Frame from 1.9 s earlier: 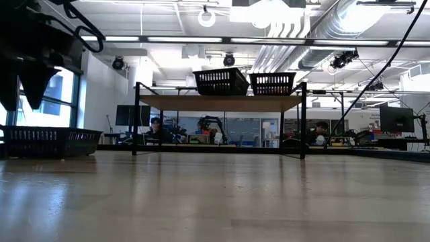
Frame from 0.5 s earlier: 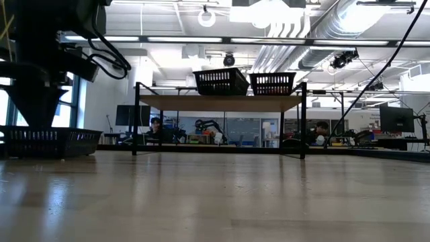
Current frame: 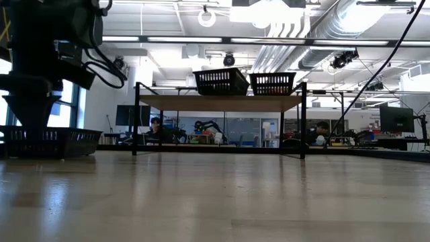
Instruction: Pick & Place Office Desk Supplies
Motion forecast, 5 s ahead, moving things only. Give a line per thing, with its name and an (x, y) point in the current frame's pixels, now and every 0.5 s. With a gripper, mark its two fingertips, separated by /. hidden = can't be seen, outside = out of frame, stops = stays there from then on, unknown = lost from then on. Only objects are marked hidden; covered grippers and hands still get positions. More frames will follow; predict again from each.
black slotted plastic basket: (50, 141) (50, 141) (44, 132) (66, 84) (123, 25) (163, 24) (178, 49) (181, 64) (177, 72) (173, 80) (172, 83)
robot's left gripper: (42, 131)/(36, 136) (37, 137)/(29, 143) (27, 141)/(27, 141) (43, 98)/(43, 98) outside (159, 10)/(159, 10) (173, 64)/(173, 64) (164, 70)/(164, 70) (163, 82)/(163, 82) (169, 84)/(169, 84) (168, 84)/(168, 84)

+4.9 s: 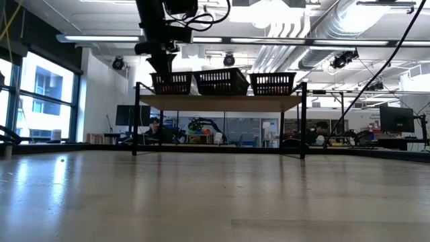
robot's left gripper: (168, 84)/(168, 84) (168, 84)/(167, 84) (168, 84)/(168, 84) (169, 84)/(169, 84) (168, 84)/(168, 84) (168, 84)/(168, 84) (169, 84)/(168, 84) (169, 84)/(168, 84) (169, 79)/(167, 81) (173, 61)/(171, 63) (161, 50)/(158, 50)

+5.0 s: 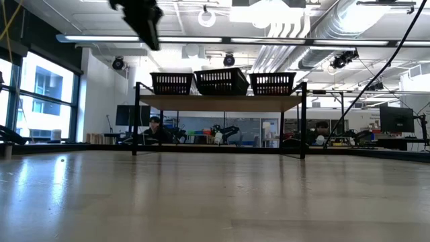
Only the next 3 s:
robot's left gripper: (161, 50)/(158, 50) (120, 4)/(120, 4) outside (83, 6)/(83, 6) (85, 39)/(85, 39) (80, 50)/(80, 50) (88, 64)/(88, 64)
robot's right gripper: outside outside outside (355, 22)/(355, 22) (350, 50)/(350, 50) (350, 55)/(350, 55) (350, 60)/(350, 60)

